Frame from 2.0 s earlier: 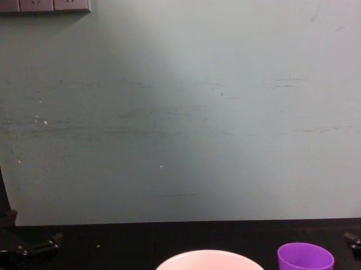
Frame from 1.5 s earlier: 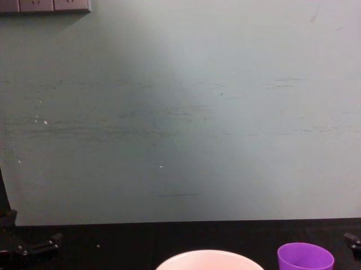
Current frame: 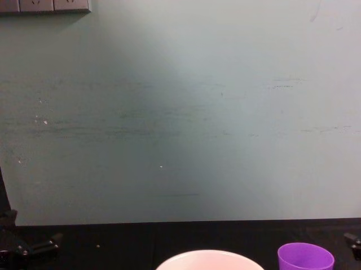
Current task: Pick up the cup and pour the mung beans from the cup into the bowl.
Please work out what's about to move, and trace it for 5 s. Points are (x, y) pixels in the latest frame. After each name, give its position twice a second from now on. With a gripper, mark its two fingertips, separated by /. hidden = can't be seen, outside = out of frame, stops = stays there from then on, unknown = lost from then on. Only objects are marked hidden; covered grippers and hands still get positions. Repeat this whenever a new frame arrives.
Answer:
purple plastic cup: (305, 265) (305, 265) (305, 265) (305, 265) (305, 265) (305, 265) (305, 264) (305, 264) (318, 251) (332, 233) (345, 194)
robot's right gripper: (348, 238)/outside outside outside outside outside/(340, 260) outside/(319, 253) (274, 268)/(310, 246) (276, 267)/(309, 247) (279, 265)/(306, 248) (305, 217)/(334, 201) (324, 164)/(354, 152)

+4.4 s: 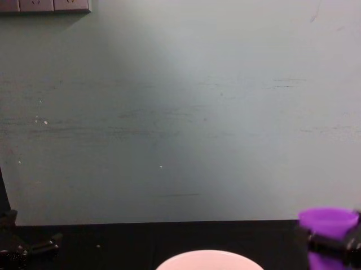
purple plastic cup: (329, 241) (343, 202) (356, 163) stops
robot's right gripper: (300, 230)/(328, 214) (322, 170)/(351, 157) (334, 144)/outside stops

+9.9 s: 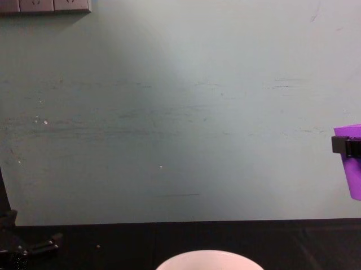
purple plastic cup: (357, 161) (357, 161) (357, 161) (357, 161) (357, 161) (357, 161) (357, 161) (351, 171) (319, 192) (309, 197) (298, 202)
robot's right gripper: (335, 142)/outside (335, 142)/outside (335, 142)/outside (335, 142)/outside (335, 142)/outside (335, 142)/outside (335, 142)/outside (327, 150)/(356, 140) (285, 179)/(313, 165) (277, 190)/(303, 169) (265, 204)/(286, 170)

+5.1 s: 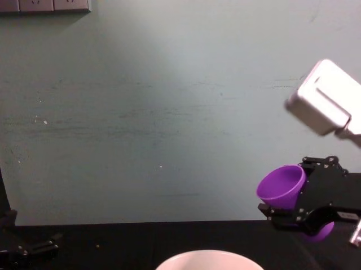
purple plastic cup: (296, 202) (287, 200) (278, 199) (271, 204) (270, 202) (271, 199) (270, 204) (269, 206) (267, 209) (266, 212) (265, 221)
mung beans: hidden hidden (280, 209) (269, 215) (266, 213) (266, 210) (259, 218) (257, 221) (254, 228) (252, 233) (251, 242)
robot's right gripper: (264, 206)/(285, 172) (261, 212)/(273, 170) (258, 217)/(264, 171) (253, 222)/(251, 176) (252, 219)/(248, 174) (253, 215)/(247, 171) (251, 221)/(243, 178) (249, 223)/(241, 180) (248, 229)/(238, 186) (246, 233)/(236, 190) (245, 242)/(234, 200)

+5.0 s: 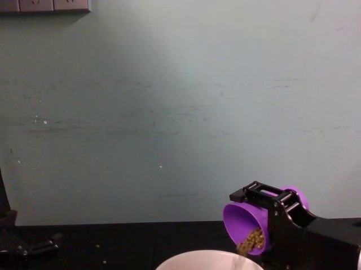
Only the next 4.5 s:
purple plastic cup: (265, 221) (264, 222) (264, 222) (265, 220) (266, 215) (265, 214) (269, 205) (273, 195) (294, 196) (324, 224)
robot's right gripper: (245, 242)/(234, 200) (245, 245)/(232, 204) (247, 244)/(232, 204) (248, 243)/(231, 204) (250, 239)/(232, 202) (249, 238)/(232, 200) (248, 231)/(231, 193) (245, 220)/(229, 183) (270, 212)/(275, 165) (298, 225)/(320, 190)

